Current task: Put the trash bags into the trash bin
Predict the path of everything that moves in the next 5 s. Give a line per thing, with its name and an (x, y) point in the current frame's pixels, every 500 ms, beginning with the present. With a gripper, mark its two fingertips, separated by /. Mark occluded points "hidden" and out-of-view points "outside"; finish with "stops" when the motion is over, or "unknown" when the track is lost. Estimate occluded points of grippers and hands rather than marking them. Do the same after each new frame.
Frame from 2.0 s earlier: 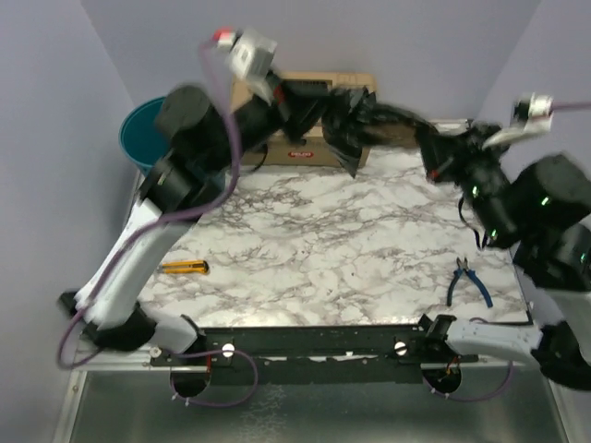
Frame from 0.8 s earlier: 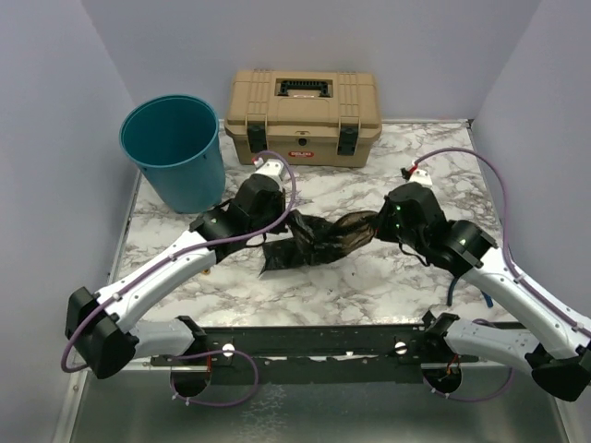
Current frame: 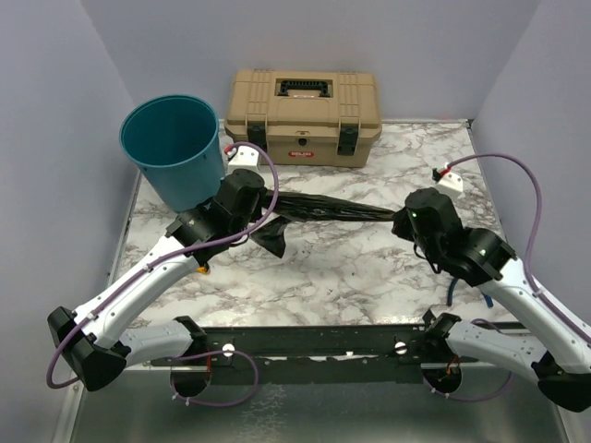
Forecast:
black trash bag: (305, 214) (278, 221) (264, 229) (262, 236) (262, 236) (262, 236) (263, 223) (334, 141) (359, 107) (340, 124) (313, 186)
robot's left gripper: (254, 198)/(254, 198) (232, 195)/(232, 195) (255, 203)/(255, 203) (250, 208)/(250, 208) (246, 208)/(246, 208) (243, 208)/(243, 208) (244, 209)/(244, 209) (310, 72)/(310, 72) (274, 231)/(274, 231) (243, 135)/(243, 135) (265, 211)/(265, 211)
robot's right gripper: (398, 214)/(398, 214) (404, 215)/(404, 215) (335, 246)/(351, 251) (315, 243)/(332, 240) (315, 249)/(328, 237) (311, 253)/(321, 241) (316, 241)/(316, 241) (378, 72)/(378, 72) (362, 234)/(362, 234) (408, 168)/(408, 168) (390, 204)/(391, 204)

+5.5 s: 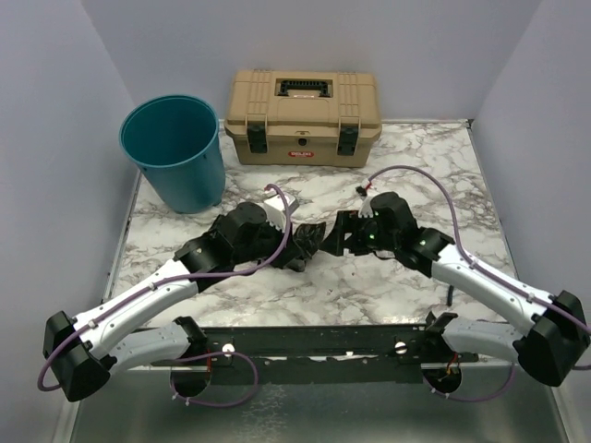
black trash bag: (286, 247) (291, 250) (296, 252) (297, 249) (297, 238) (324, 227) (339, 243) (335, 262) (330, 272) (328, 272) (320, 257)
robot's left gripper: (302, 251)/(302, 251) (305, 231)/(305, 231) (306, 230)/(306, 230) (308, 226)/(308, 226) (308, 220)/(308, 220) (303, 222)/(303, 222) (282, 219)/(311, 231) (282, 225)/(310, 228) (304, 216)/(327, 221) (307, 223)/(315, 225) (319, 191)/(319, 191)
robot's right gripper: (321, 246)/(341, 244) (316, 245)/(328, 230) (309, 245)/(317, 231) (303, 249)/(309, 240) (325, 218)/(325, 218) (370, 191)/(370, 191) (347, 227)/(347, 227) (346, 276)/(346, 276) (347, 287)/(347, 287) (348, 288)/(348, 288) (338, 307)/(338, 307)

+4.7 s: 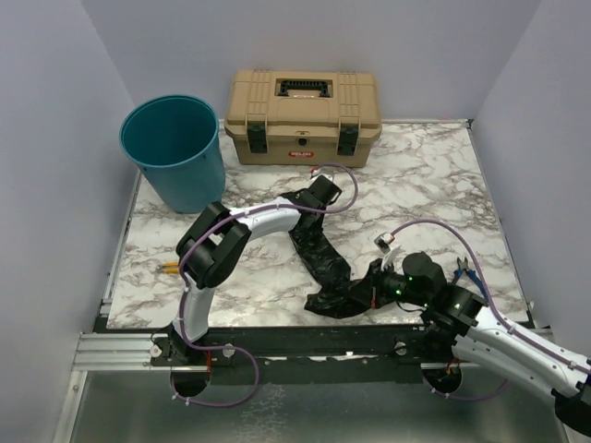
black trash bag: (328, 272) (315, 247) (301, 258) (305, 262) (303, 264) (305, 263) (310, 265) (318, 270) (322, 274) (323, 275) (318, 277)
robot's left gripper: (312, 224)/(312, 224) (300, 145)/(300, 145) (293, 164)/(309, 164) (272, 227)/(293, 228) (291, 256)/(304, 256) (298, 252)/(303, 252) (301, 250)/(301, 250) (306, 251)/(306, 251) (309, 252)/(309, 252) (307, 253)/(307, 253) (304, 254)/(304, 254)
robot's right gripper: (346, 292)/(346, 292) (336, 314)/(336, 314) (332, 319)/(332, 319) (328, 315)/(328, 315) (327, 313)/(327, 313) (327, 312)/(327, 312) (322, 294)/(331, 288) (314, 257)/(331, 247) (314, 257)/(326, 247) (320, 251)/(320, 251) (320, 258)/(326, 254)

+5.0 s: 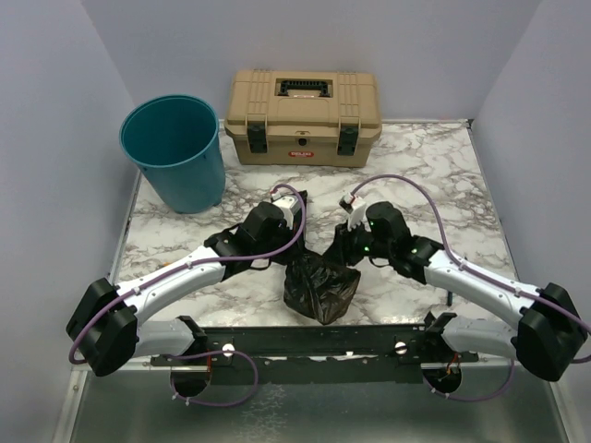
robot's left gripper: (303, 254)/(303, 254) (308, 254)/(308, 254) (310, 254)/(310, 254) (310, 256)/(310, 256) (305, 254)/(306, 254) (302, 256)/(313, 261) (317, 264)/(320, 266) (313, 262)/(313, 262) (284, 262)/(284, 262) (263, 270)/(268, 270) (304, 223)/(327, 233)
robot's right gripper: (322, 257)/(326, 254) (306, 261)/(316, 250) (309, 264)/(316, 252) (315, 265)/(316, 263) (319, 263)/(319, 263) (323, 268)/(323, 268) (323, 267)/(323, 267) (325, 262)/(325, 262) (347, 281)/(347, 281) (355, 294)/(355, 294) (350, 287)/(350, 287)

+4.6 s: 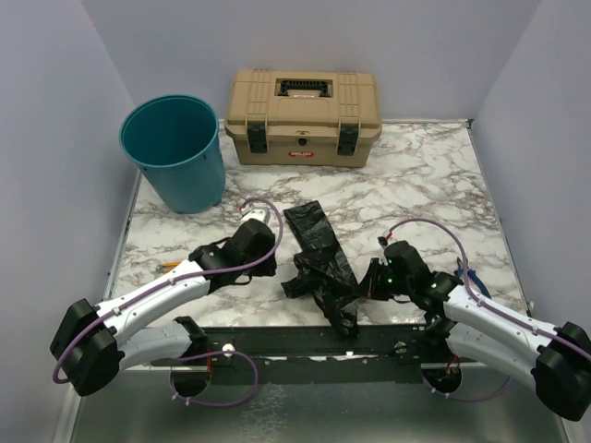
black trash bag: (322, 268) (320, 272) (322, 274) (323, 275) (323, 276) (322, 277) (319, 274) (308, 259) stops
robot's left gripper: (261, 263)/(276, 265) (310, 232)/(331, 244) (318, 250)/(328, 258) (322, 256)/(322, 256) (321, 252)/(321, 252) (319, 253)/(319, 253) (318, 248)/(318, 248) (281, 229)/(281, 229) (267, 239)/(267, 239) (265, 222)/(290, 227) (290, 218)/(306, 228)
robot's right gripper: (354, 292)/(354, 292) (350, 286)/(350, 286) (351, 288)/(351, 288) (346, 285)/(356, 285) (334, 255)/(348, 254) (323, 245)/(332, 243) (324, 240)/(324, 240) (337, 228)/(337, 228) (348, 238)/(350, 238) (318, 222)/(329, 221) (307, 221)/(317, 219)

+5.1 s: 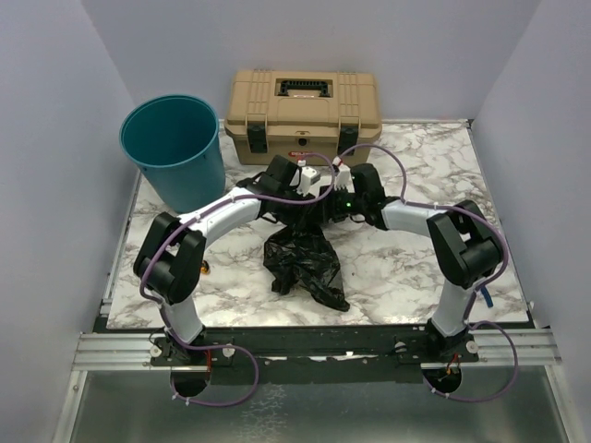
black trash bag: (304, 257) (304, 257) (302, 250) (300, 247) (299, 248) (297, 249) (295, 249) (302, 236) (319, 215) (335, 217) (344, 216)
robot's left gripper: (293, 218)/(304, 225) (299, 222)/(299, 222) (287, 210)/(287, 210) (265, 208)/(265, 208) (251, 189)/(276, 191) (232, 203)/(262, 204) (225, 184)/(256, 185) (228, 195)/(259, 196) (251, 182)/(278, 188) (307, 221)/(331, 235) (310, 216)/(337, 235)
robot's right gripper: (306, 219)/(315, 217) (306, 220)/(309, 219) (316, 218)/(316, 218) (331, 217)/(331, 217) (348, 194)/(356, 196) (324, 227)/(335, 220) (299, 280)/(310, 261) (301, 259)/(301, 259) (360, 161)/(360, 161) (362, 173)/(362, 173) (361, 170)/(361, 170)

